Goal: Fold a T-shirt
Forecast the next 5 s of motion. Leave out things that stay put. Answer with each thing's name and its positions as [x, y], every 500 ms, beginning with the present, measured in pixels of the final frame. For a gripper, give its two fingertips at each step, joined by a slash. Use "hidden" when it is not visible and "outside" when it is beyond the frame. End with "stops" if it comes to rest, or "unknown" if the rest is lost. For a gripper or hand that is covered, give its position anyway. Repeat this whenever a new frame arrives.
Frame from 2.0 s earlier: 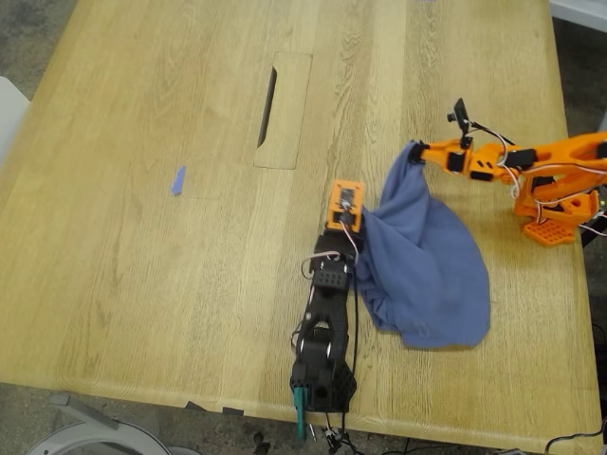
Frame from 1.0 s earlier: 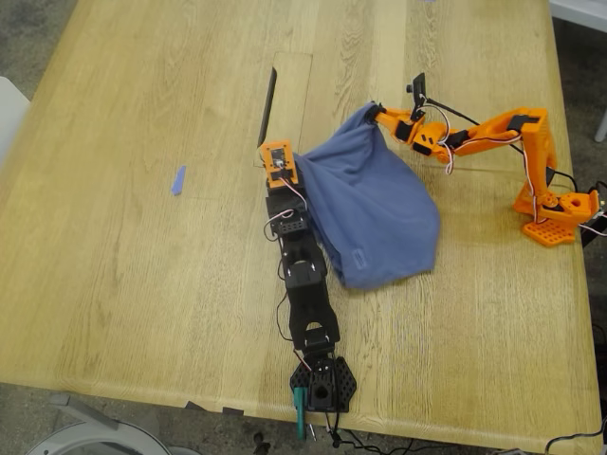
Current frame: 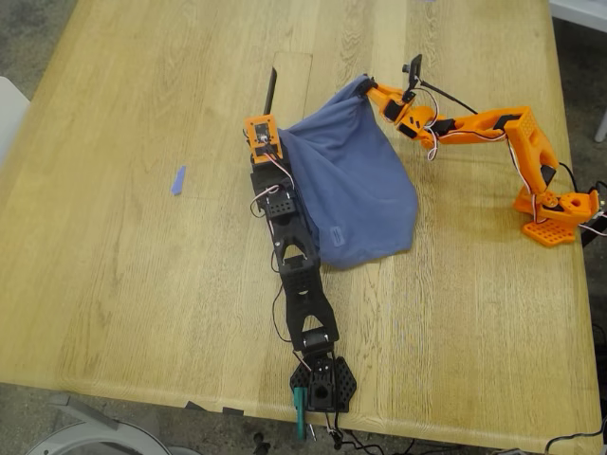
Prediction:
blue T-shirt: [343, 181] [344, 182] [343, 180] [346, 190] [351, 198] [358, 204] [364, 209] [370, 211] [373, 216] [376, 223] [380, 231]
left gripper: [267, 136]/[273, 135] [268, 140]/[274, 139] [271, 137]/[276, 136] [287, 155]/[293, 155] [303, 176]/[308, 176] [321, 202]/[326, 202] [344, 230]/[350, 231] [363, 248]/[368, 250] [368, 262]/[374, 264] [367, 272]/[376, 276] [352, 271]/[376, 280]
right gripper: [360, 82]/[357, 89] [360, 81]/[358, 87] [360, 74]/[358, 81] [378, 93]/[377, 99] [397, 120]/[398, 127] [413, 147]/[414, 154] [424, 168]/[427, 174] [439, 189]/[442, 196] [443, 204]/[447, 211] [445, 212]/[449, 221] [458, 211]/[460, 230]

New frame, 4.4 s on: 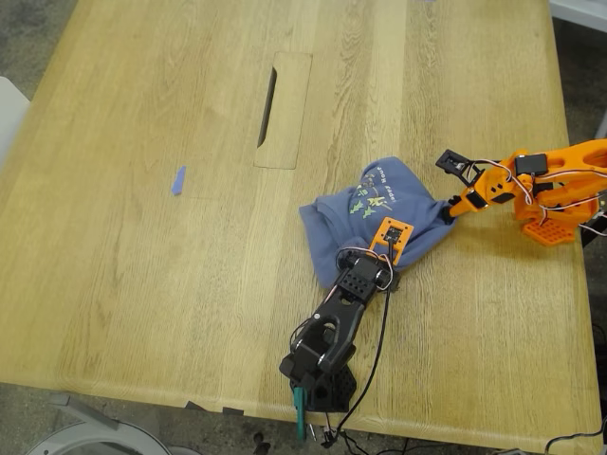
blue T-shirt: [375, 222] [379, 229] [383, 237] stops
left gripper: [370, 272]/[376, 275] [355, 271]/[376, 279] [341, 270]/[376, 284] [338, 257]/[377, 273] [345, 235]/[377, 248] [354, 219]/[368, 224] [355, 213]/[362, 214] [342, 213]/[348, 213] [323, 216]/[329, 215] [304, 223]/[310, 220] [305, 221]/[311, 219]
right gripper: [442, 212]/[447, 219] [455, 211]/[458, 228] [468, 210]/[469, 237] [463, 206]/[464, 235] [441, 201]/[443, 225] [408, 202]/[410, 215] [394, 209]/[396, 217] [406, 213]/[408, 221] [428, 214]/[429, 222] [446, 204]/[448, 212] [438, 182]/[439, 190]

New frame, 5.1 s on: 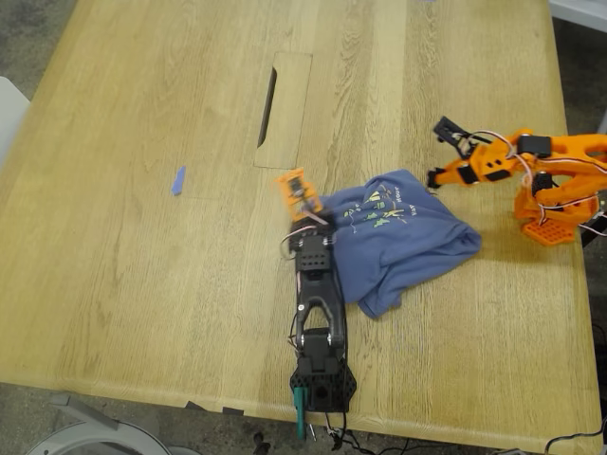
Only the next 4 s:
left gripper: [311, 217]/[317, 215] [340, 212]/[346, 212] [328, 213]/[334, 212] [295, 231]/[300, 229] [268, 257]/[271, 254] [240, 284]/[242, 279] [230, 320]/[230, 315] [236, 350]/[235, 345] [240, 359]/[239, 354]
right gripper: [430, 176]/[431, 184] [402, 201]/[404, 210] [403, 215]/[405, 224] [428, 199]/[429, 206] [456, 167]/[456, 173] [483, 134]/[482, 139] [523, 126]/[522, 130] [550, 133]/[548, 137] [560, 140]/[557, 143]

